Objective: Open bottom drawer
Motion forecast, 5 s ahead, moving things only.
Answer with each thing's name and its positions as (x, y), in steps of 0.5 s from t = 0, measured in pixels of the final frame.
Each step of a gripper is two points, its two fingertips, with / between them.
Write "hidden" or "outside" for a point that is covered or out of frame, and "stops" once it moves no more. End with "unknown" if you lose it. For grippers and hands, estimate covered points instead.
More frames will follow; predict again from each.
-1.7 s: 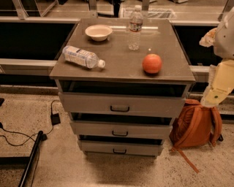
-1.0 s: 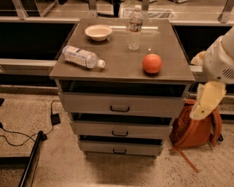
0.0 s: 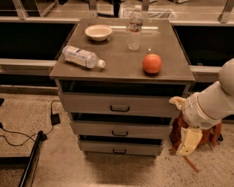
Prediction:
white robot gripper with yellow fingers: (170, 101)/(180, 153) (163, 115)/(168, 162) (164, 125)/(166, 169) (167, 130)/(168, 173) (158, 132)/(158, 175) (144, 140)/(145, 181) (138, 147)/(142, 186) (137, 148)/(140, 186) (140, 146)/(141, 182) (143, 145)/(143, 178) (146, 144)/(146, 175)

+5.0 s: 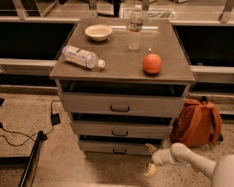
gray drawer with black handle: (120, 146) (120, 146) (120, 146) (120, 147) (120, 148) (120, 150) (119, 151) (119, 152) stops
white robot gripper with yellow fingers: (146, 144)/(146, 175) (146, 143)/(145, 171) (146, 142)/(144, 168) (144, 144)/(143, 166) (143, 145)/(142, 163) (142, 149)/(141, 167) (141, 153)/(141, 170) (141, 160)/(141, 180) (141, 170)/(143, 186) (140, 165)/(141, 183) (139, 160)/(139, 177)

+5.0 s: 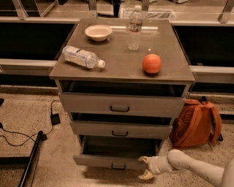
gray drawer with black handle: (119, 153) (119, 153) (119, 153) (119, 155) (119, 159) stops
white robot gripper with yellow fingers: (139, 160)/(139, 177) (139, 158)/(139, 175) (139, 157)/(139, 173) (139, 160)/(139, 173) (140, 168)/(140, 177) (139, 171)/(139, 185) (132, 169)/(134, 186) (129, 162)/(129, 173) (128, 159)/(129, 161) (128, 159)/(128, 161) (126, 163)/(126, 165)

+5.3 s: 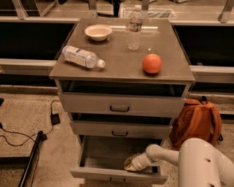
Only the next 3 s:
gray drawer with black handle: (118, 160) (118, 162) (118, 164) stops
white robot gripper with yellow fingers: (124, 166)/(125, 168) (124, 170)/(125, 172) (125, 173)/(126, 176) (124, 175)/(125, 178) (125, 177)/(126, 179) (125, 175)/(126, 179) (125, 174)/(127, 179)

